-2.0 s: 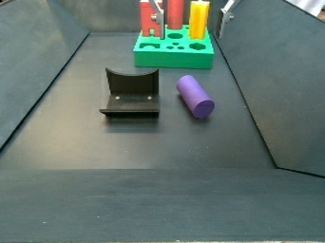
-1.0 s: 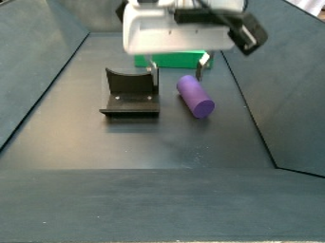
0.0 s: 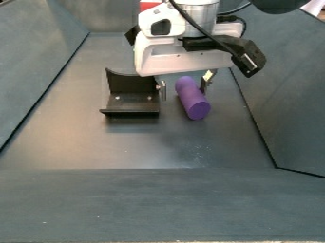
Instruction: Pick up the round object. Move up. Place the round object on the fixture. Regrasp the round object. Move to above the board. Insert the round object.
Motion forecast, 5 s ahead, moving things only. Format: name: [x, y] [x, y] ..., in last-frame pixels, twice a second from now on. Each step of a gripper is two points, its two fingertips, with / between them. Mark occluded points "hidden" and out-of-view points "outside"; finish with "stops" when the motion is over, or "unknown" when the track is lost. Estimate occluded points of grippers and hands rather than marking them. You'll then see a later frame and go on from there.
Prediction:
purple cylinder: [193, 98] [190, 98] [192, 98] [192, 97] [192, 95] [195, 82] [199, 61] [203, 36] [197, 27] [175, 29] [155, 30]
gripper: [166, 98]/[199, 93] [170, 100]/[203, 95] [182, 102]/[197, 99] [183, 102]/[197, 100] [183, 100]/[198, 98] [184, 88]/[200, 86] [185, 70]/[202, 68] [189, 43]/[207, 42] [184, 30]/[204, 30] [163, 33]/[183, 34] [145, 34]/[165, 35]

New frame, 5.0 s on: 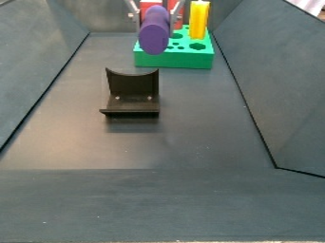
purple cylinder: [155, 30] [138, 25] [129, 21] [131, 31] [132, 45] [132, 72] [131, 79] stops
gripper: [145, 34]/[165, 35] [128, 28]/[148, 29] [120, 24]/[139, 25] [120, 21]/[139, 23] [123, 47]/[141, 46] [123, 78]/[139, 78] [122, 81]/[139, 81] [110, 74]/[147, 74] [104, 45]/[145, 45] [103, 14]/[146, 13] [106, 7]/[148, 5]

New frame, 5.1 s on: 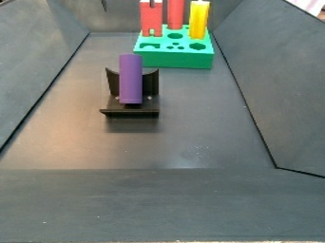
purple cylinder: [131, 79] [131, 79] [131, 79] [131, 79] [131, 79] [131, 79] [131, 79] [131, 79] [131, 79] [128, 62] [127, 45]
gripper: [106, 8]/[148, 5] [106, 11]/[149, 6] [106, 10]/[150, 7] [107, 8]/[152, 6] [106, 7]/[152, 3] [110, 27]/[154, 23] [115, 60]/[155, 55] [117, 81]/[154, 77] [117, 83]/[153, 79] [123, 75]/[140, 73] [118, 48]/[136, 46]

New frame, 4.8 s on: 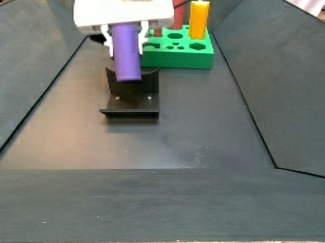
purple cylinder: [126, 52] [127, 34] [128, 15] [128, 1] hidden hidden hidden hidden hidden hidden hidden
gripper: [120, 60]/[138, 59] [115, 31]/[135, 29] outside outside outside outside outside outside outside outside outside

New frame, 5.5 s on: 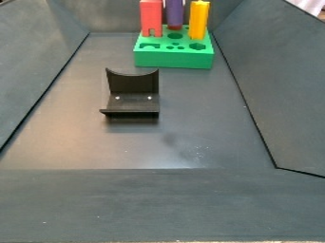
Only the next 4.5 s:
purple cylinder: [175, 7] [178, 12] [181, 12] [179, 13] [177, 18] [176, 22] [175, 23] [174, 22] [171, 24] [168, 25]
green board with holes: [174, 48] [173, 48] [177, 48] [177, 48] [177, 48] [178, 48] [176, 49] [174, 49] [170, 50] [166, 50]
gripper: [168, 7]/[180, 5] [172, 14]/[184, 12] [175, 13]/[187, 12] [173, 13]/[185, 12] [174, 21]/[184, 20] [172, 23]/[182, 23] [171, 25]/[180, 25] [170, 23]/[178, 24] [169, 24]/[176, 26] [165, 24]/[171, 27]

